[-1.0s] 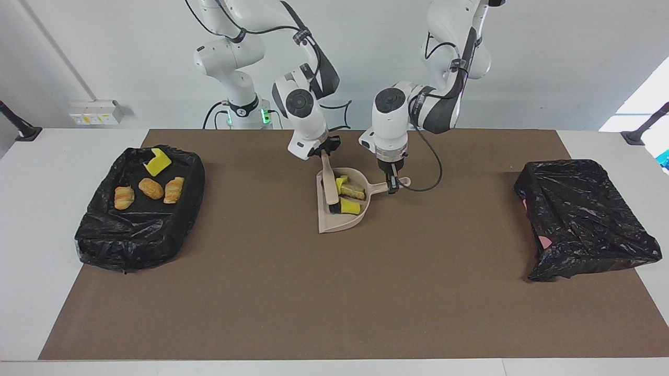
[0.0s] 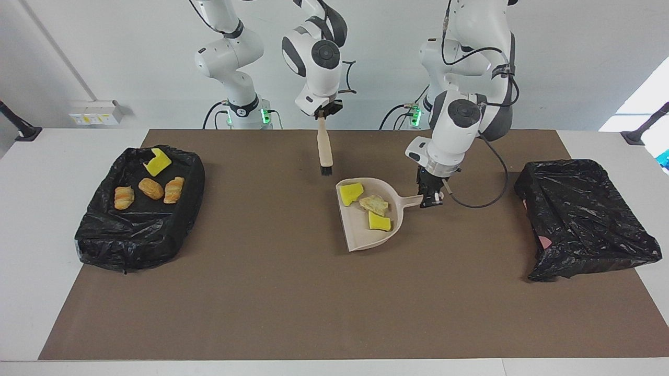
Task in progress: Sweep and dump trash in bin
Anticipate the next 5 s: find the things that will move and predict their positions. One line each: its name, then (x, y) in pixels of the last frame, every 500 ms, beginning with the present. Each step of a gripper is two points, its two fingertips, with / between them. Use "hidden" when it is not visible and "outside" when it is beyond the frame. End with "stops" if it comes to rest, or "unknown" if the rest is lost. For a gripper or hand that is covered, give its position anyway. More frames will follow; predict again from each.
beige dustpan: (372, 212) (412, 203) (460, 192) (523, 185) (583, 189) (622, 205) (640, 195) (624, 190) (561, 204) (493, 211) (429, 211)
yellow sponge piece: (350, 193) (389, 182) (434, 171) (497, 165) (554, 172) (574, 192) stops
yellow sponge piece: (379, 221) (419, 213) (467, 204) (531, 195) (591, 198) (609, 218) (596, 229) stops
pale bread piece: (374, 205) (413, 193) (459, 183) (521, 177) (580, 179) (597, 201) (592, 211) stops
robot's left gripper: (420, 199)/(422, 207) (464, 186)/(468, 196) (514, 178)/(519, 187) (580, 167)/(587, 176) (646, 165)/(653, 174) outside outside outside (580, 151)/(593, 155) (497, 156)/(509, 158) (423, 156)/(434, 156)
robot's right gripper: (317, 118)/(324, 118) (326, 123)/(332, 123) (326, 129)/(333, 129) (321, 134)/(342, 133) (308, 154)/(334, 154) (261, 174)/(290, 178) (206, 166)/(239, 170) (156, 133)/(193, 138) (123, 114)/(162, 118) (131, 112)/(171, 113) (131, 110)/(170, 111)

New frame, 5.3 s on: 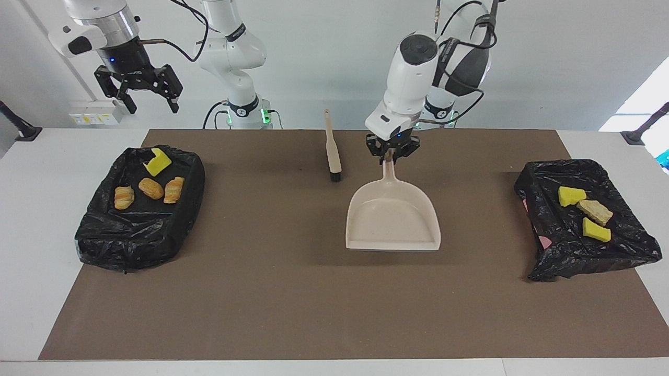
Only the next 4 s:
beige dustpan: (393, 211) (354, 233) (345, 237) stops
robot's left gripper: (381, 163)/(392, 163) (340, 194)/(349, 194) (332, 196)/(357, 196) (372, 210)/(401, 206) (437, 205)/(469, 203) (493, 182)/(527, 186) (508, 154)/(544, 157) (512, 143)/(548, 146) (512, 137)/(548, 139)

